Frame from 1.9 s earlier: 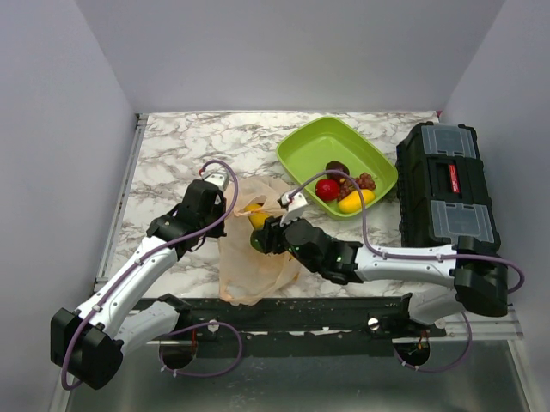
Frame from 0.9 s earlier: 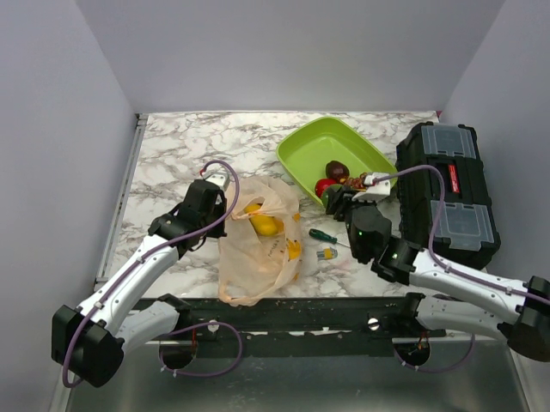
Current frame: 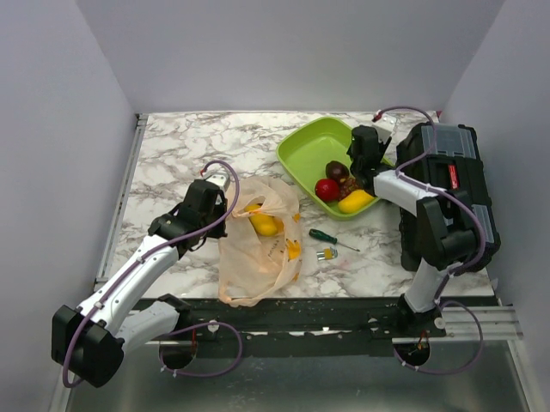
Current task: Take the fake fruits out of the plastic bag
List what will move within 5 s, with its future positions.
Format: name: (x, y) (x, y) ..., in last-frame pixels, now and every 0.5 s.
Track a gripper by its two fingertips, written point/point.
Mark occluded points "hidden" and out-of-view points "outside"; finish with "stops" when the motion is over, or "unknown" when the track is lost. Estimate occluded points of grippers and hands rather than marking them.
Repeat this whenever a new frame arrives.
robot's right gripper: (361, 144)/(374, 149) (355, 156)/(368, 161) (351, 158)/(371, 165) (351, 155)/(375, 165) (302, 210)/(323, 207) (261, 238)/(271, 228) (253, 225)/(260, 222) (260, 222)/(269, 218) (253, 224)/(272, 216) (256, 226)/(272, 219) (261, 227)/(277, 221)

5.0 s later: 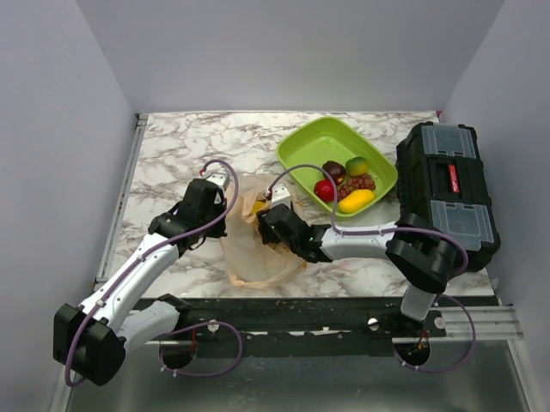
long yellow fruit: (261, 214) (257, 213) (263, 204) (292, 183) (320, 161) hidden hidden hidden (309, 170) stops
robot's right gripper: (261, 227)/(277, 221) (256, 227)/(271, 220) (252, 235)/(263, 224) (286, 197)/(301, 193) (314, 174)/(332, 176) (297, 159)/(314, 158) (302, 174)/(317, 172) (299, 175)/(317, 173) (301, 163)/(323, 161) (285, 211)/(302, 202) (252, 236)/(260, 226)

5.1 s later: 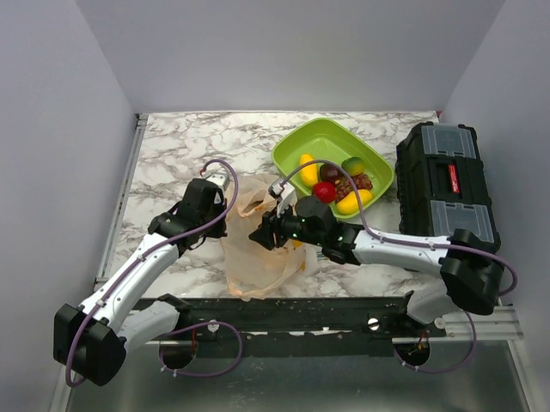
translucent plastic bag: (263, 235) (263, 235) (263, 234) (265, 230) (272, 224) (274, 226) (266, 226) (260, 223) (265, 223) stops
dark red fruit: (255, 202) (255, 202) (255, 202) hidden hidden hidden hidden hidden hidden (267, 200) (268, 211)
robot's left gripper: (225, 226)/(225, 226) (225, 224)/(225, 224) (231, 224)/(231, 224) (234, 224)/(234, 224) (237, 225)/(237, 225) (251, 228)/(251, 228) (223, 236)/(223, 236) (223, 234)/(223, 234) (225, 230)/(225, 230) (234, 220)/(234, 220) (228, 220)/(228, 220)
robot's right gripper: (250, 236)/(258, 228) (258, 223)/(265, 220) (248, 208)/(257, 206) (238, 200)/(257, 197) (238, 202)/(263, 198) (239, 215)/(265, 205) (213, 215)/(236, 201) (207, 206)/(232, 196) (242, 204)/(260, 198) (251, 210)/(269, 203) (254, 226)/(269, 216)

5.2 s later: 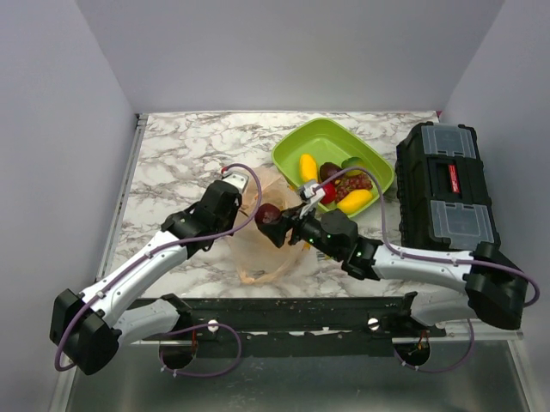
dark red fruit: (268, 215) (301, 204) hidden hidden (321, 151) stops
robot's left gripper: (227, 219)/(227, 219) (222, 217)/(222, 217) (222, 217)/(222, 217) (223, 218)/(223, 218) (227, 221)/(227, 221) (231, 223)/(231, 223) (232, 222)/(232, 222) (231, 221)/(231, 221) (216, 227)/(245, 226) (236, 254)/(249, 249) (263, 195)/(263, 195)
robot's right gripper: (262, 224)/(277, 213) (300, 208)/(319, 202) (325, 185)/(345, 185) (311, 147)/(330, 149) (312, 146)/(330, 149) (309, 148)/(330, 152) (315, 145)/(339, 148) (295, 200)/(317, 194) (286, 213)/(305, 203) (285, 218)/(304, 209) (294, 209)/(315, 199)

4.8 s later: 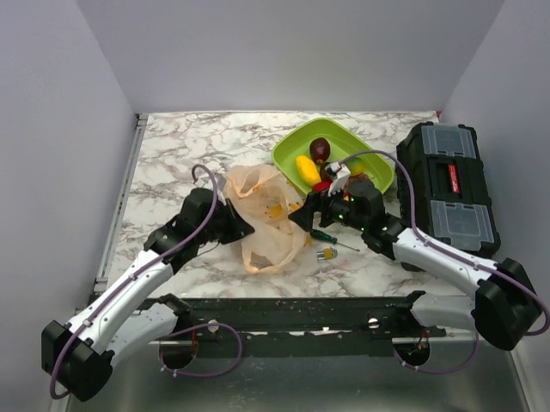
translucent plastic bag: (266, 218) (263, 220) (260, 222) (259, 228) (257, 230) (254, 232) (251, 233) (249, 233) (247, 234) (247, 235) (252, 231)
dark purple plum: hidden hidden (263, 213) (264, 214) hidden hidden hidden hidden hidden (242, 225) (252, 225)
robot's left gripper: (254, 228)/(254, 228) (259, 215)/(259, 215) (245, 256)/(245, 256) (236, 263)/(244, 262) (215, 229)/(240, 227) (220, 255)/(239, 250) (232, 255)/(232, 255) (231, 256)/(231, 256) (231, 256)/(231, 256) (229, 254)/(229, 254) (232, 250)/(232, 250)
robot's right gripper: (290, 215)/(309, 206) (295, 210)/(317, 200) (260, 230)/(273, 218) (246, 247)/(254, 241) (245, 258)/(249, 255) (243, 251)/(258, 242) (252, 238)/(265, 232) (235, 231)/(251, 224) (225, 239)/(243, 228) (230, 237)/(246, 228) (248, 225)/(264, 215)

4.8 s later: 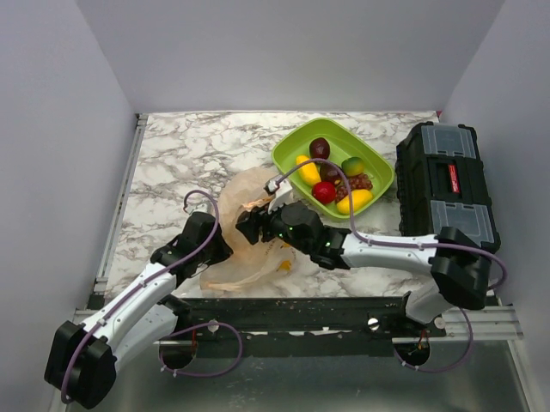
green lime: (353, 167) (353, 167) (353, 167) (353, 167) hidden hidden hidden hidden hidden (349, 185) (350, 185)
long yellow fruit: (308, 171) (308, 171) (308, 171) (308, 171) (308, 171) (308, 171) (308, 171) (308, 171) (308, 171) (298, 187) (299, 185)
dark red fruit: (320, 149) (320, 149) (320, 149) (320, 149) (320, 149) (318, 149) (315, 148) (311, 147) (309, 146) (310, 166) (312, 165)
dark purple plum: (245, 222) (256, 234) (241, 257) (261, 240) hidden hidden hidden hidden (333, 155) (336, 168) (334, 169)
green plastic tray: (333, 168) (333, 168) (333, 168) (333, 168) (333, 168) (333, 168) (333, 168) (333, 168) (333, 168) (327, 189) (327, 189)
red apple: (323, 192) (323, 192) (323, 192) (323, 192) (323, 192) (323, 192) (323, 192) (323, 192) (323, 192) (311, 209) (316, 210)
dark maroon fruit: (331, 173) (331, 173) (331, 173) (331, 173) hidden hidden hidden hidden hidden (323, 188) (325, 188)
bunch of red grapes: (353, 185) (353, 185) (353, 185) (353, 185) hidden hidden hidden hidden hidden hidden (349, 202)
green-handled screwdriver: hidden hidden hidden hidden hidden (332, 239) (332, 239) (332, 239) (332, 239) (326, 253) (324, 251)
robot's left gripper: (231, 250)/(231, 250) (233, 248)/(233, 248) (228, 241)/(228, 241) (223, 239)/(223, 239) (222, 239)/(222, 239) (222, 240)/(222, 240) (225, 243)/(225, 243) (227, 240)/(227, 240) stops
robot's right gripper: (238, 224)/(255, 214) (248, 237)/(262, 226) (234, 265)/(241, 251) (255, 246)/(267, 231) (309, 195)/(329, 192) (319, 149)/(337, 151) (326, 146)/(343, 148) (325, 153)/(345, 154) (321, 171)/(343, 173) (295, 227)/(316, 220) (266, 241)/(282, 223)

